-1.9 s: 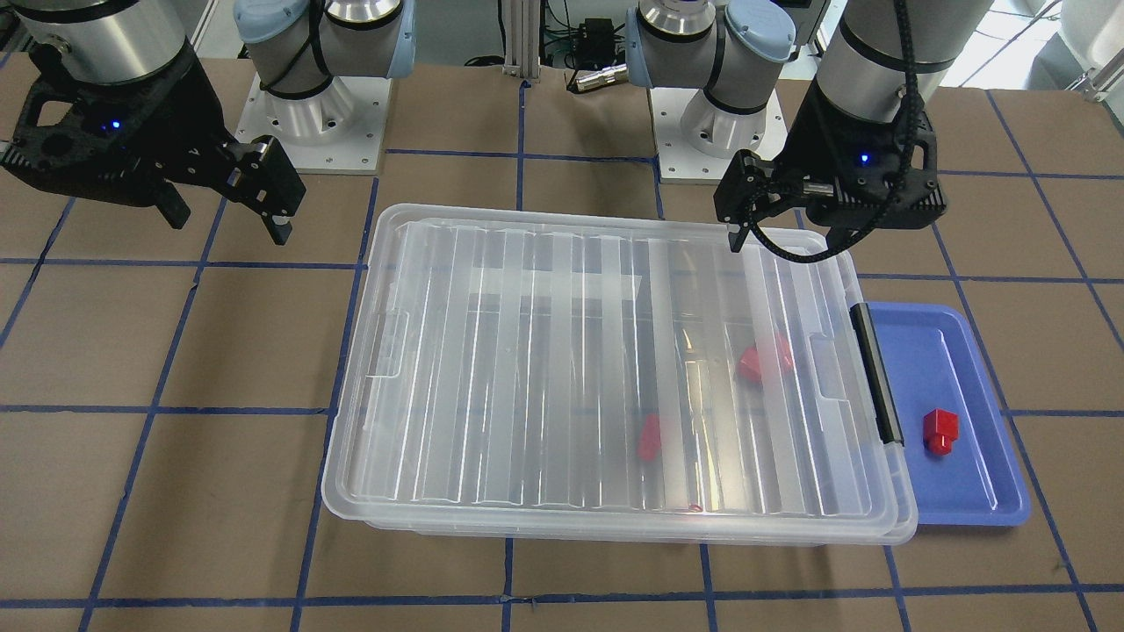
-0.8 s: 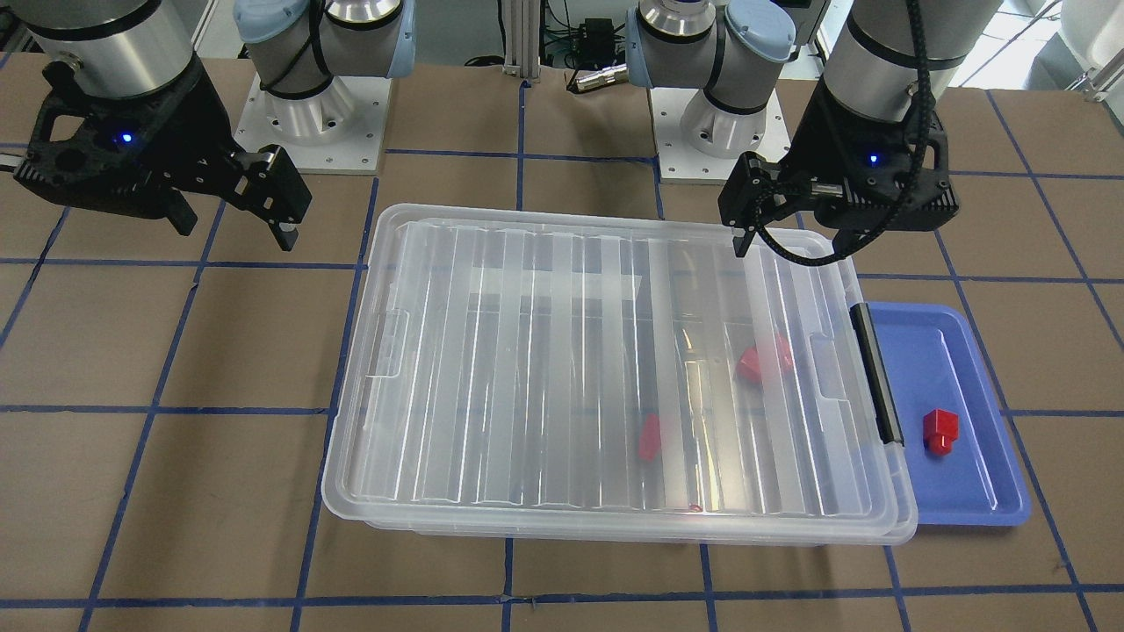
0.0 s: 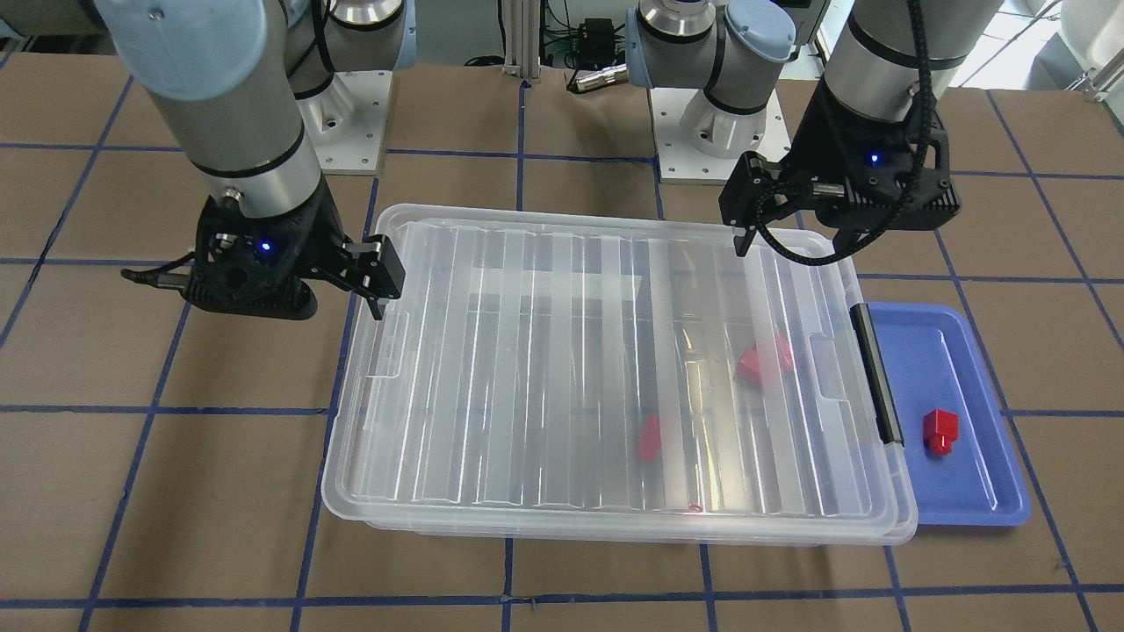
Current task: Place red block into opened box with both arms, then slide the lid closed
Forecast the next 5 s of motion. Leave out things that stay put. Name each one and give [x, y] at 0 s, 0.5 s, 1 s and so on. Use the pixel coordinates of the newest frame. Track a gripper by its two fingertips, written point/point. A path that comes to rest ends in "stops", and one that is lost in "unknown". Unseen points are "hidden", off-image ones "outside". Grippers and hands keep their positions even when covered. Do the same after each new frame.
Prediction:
clear plastic lid: [609, 369] [609, 369] [609, 369] [589, 368] [563, 367] [528, 366] [493, 366] [457, 365] [445, 365] [439, 365] [436, 365]
robot's left gripper: [832, 251]/[742, 249] [834, 248]/[744, 246] [849, 248]/[760, 247] [875, 247]/[785, 245] [909, 261]/[821, 257] [998, 304]/[919, 288] [1036, 361]/[965, 337] [1010, 398]/[947, 373] [992, 431]/[932, 411] [966, 440]/[910, 422] [950, 433]/[926, 426]
robot's right gripper: [378, 316]/[292, 309] [393, 359]/[315, 353] [369, 360]/[290, 352] [346, 360]/[266, 349] [313, 364]/[232, 348] [284, 368]/[203, 350] [245, 374]/[164, 353] [202, 376]/[121, 353] [178, 376]/[97, 353] [183, 374]/[101, 352] [236, 317]/[150, 304]

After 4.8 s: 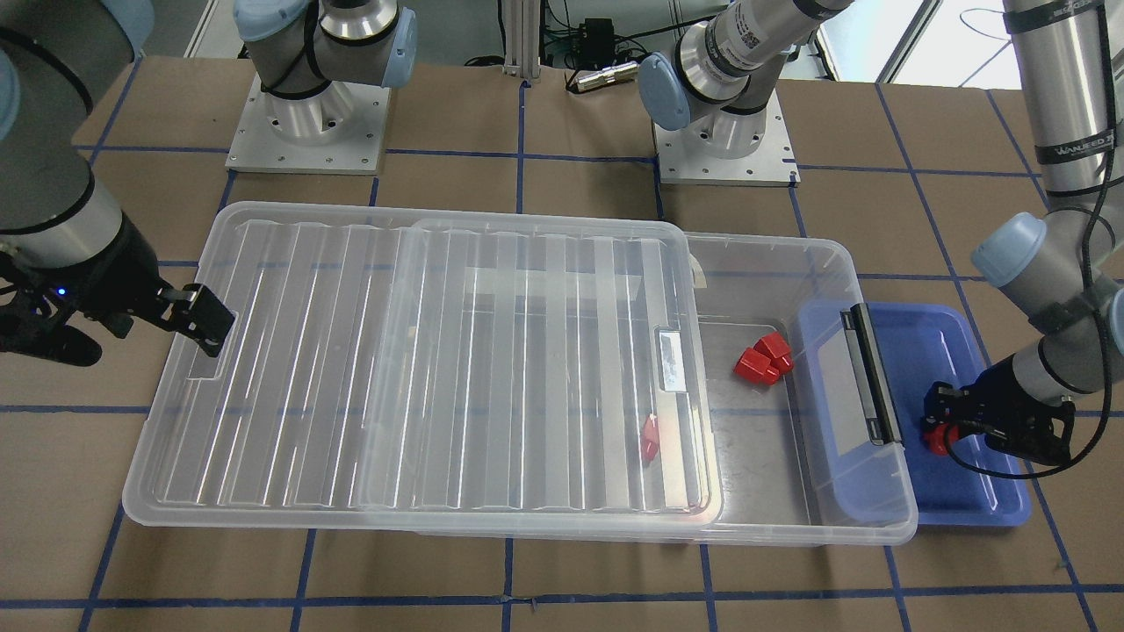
red block: [941, 430] [920, 403] [899, 376] [872, 359] [822, 378] [773, 397] [762, 407] [751, 415] stops
robot's left gripper: [952, 436]/[918, 426] [982, 421]/[957, 415] [998, 370]/[969, 363] [861, 351]/[833, 349] [794, 364]/[767, 363] [780, 388]/[755, 387] [767, 403]/[743, 402] [773, 413]/[741, 413] [838, 386]/[763, 385] [805, 292]/[719, 291] [778, 255]/[691, 253]
robot's right gripper: [214, 346]/[130, 329] [271, 259]/[184, 251] [303, 257]/[212, 251] [308, 268]/[216, 263] [307, 266]/[215, 261] [307, 266]/[214, 261] [307, 266]/[214, 261] [307, 266]/[214, 261] [307, 266]/[214, 261] [292, 269]/[199, 263] [140, 281]/[44, 277]

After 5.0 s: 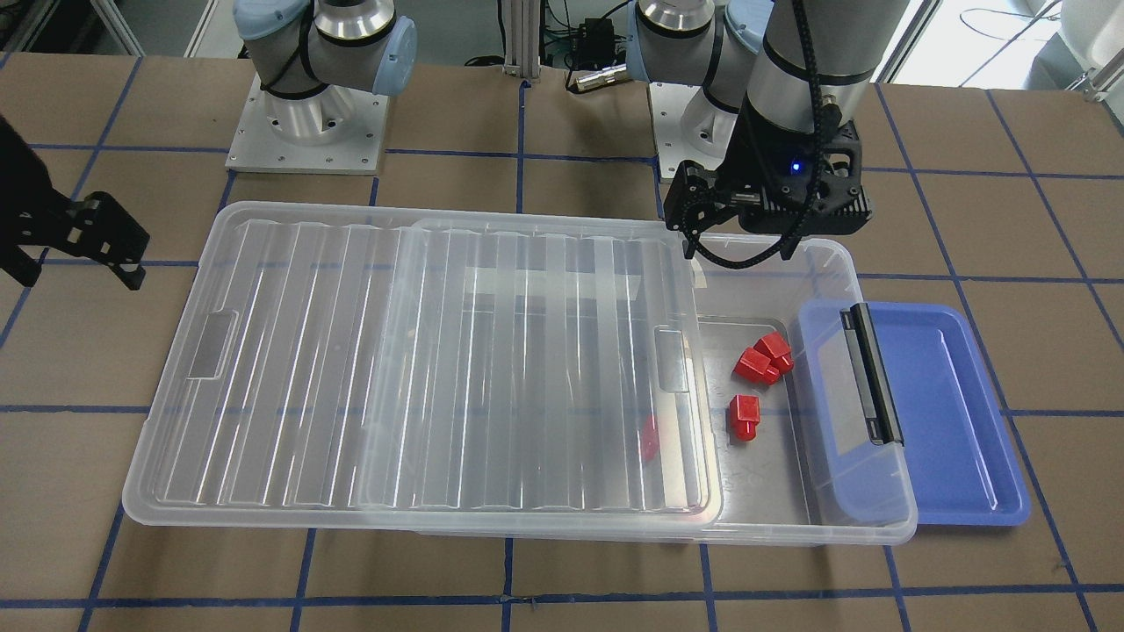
clear plastic lid: [436, 365] [436, 365] [436, 365] [436, 365] [473, 366] [512, 366] [551, 367] [585, 367] [594, 368] stops
robot's left gripper: [778, 256]/[691, 254] [777, 241]/[690, 239] [778, 229]/[691, 227] [774, 233]/[689, 234] [786, 217]/[700, 215] [805, 199]/[717, 195] [804, 192]/[717, 187] stops
robot's right gripper: [144, 281]/[47, 277] [135, 294]/[50, 292] [160, 317]/[80, 313] [178, 323]/[102, 321] [202, 329]/[129, 325] [244, 332]/[170, 329] [303, 328]/[228, 329] [336, 325]/[261, 325] [333, 323]/[256, 323] [300, 259]/[212, 257] [287, 222]/[193, 219]

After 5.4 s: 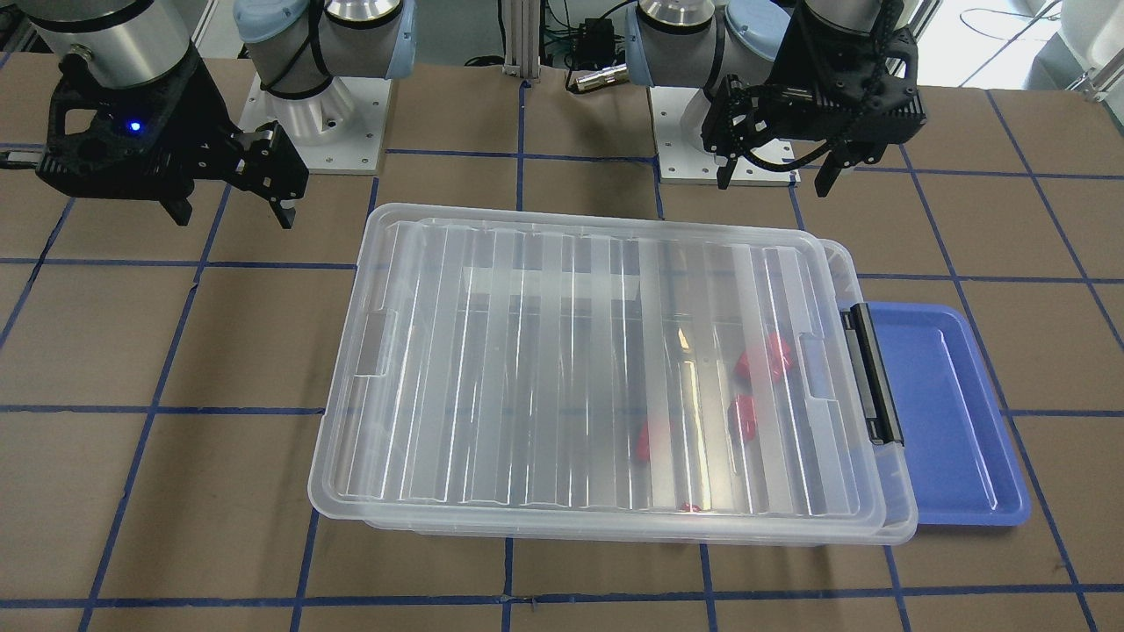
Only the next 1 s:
robot's left gripper: [816, 198]/[728, 190] [826, 228]/[739, 224] [822, 238]/[736, 235]

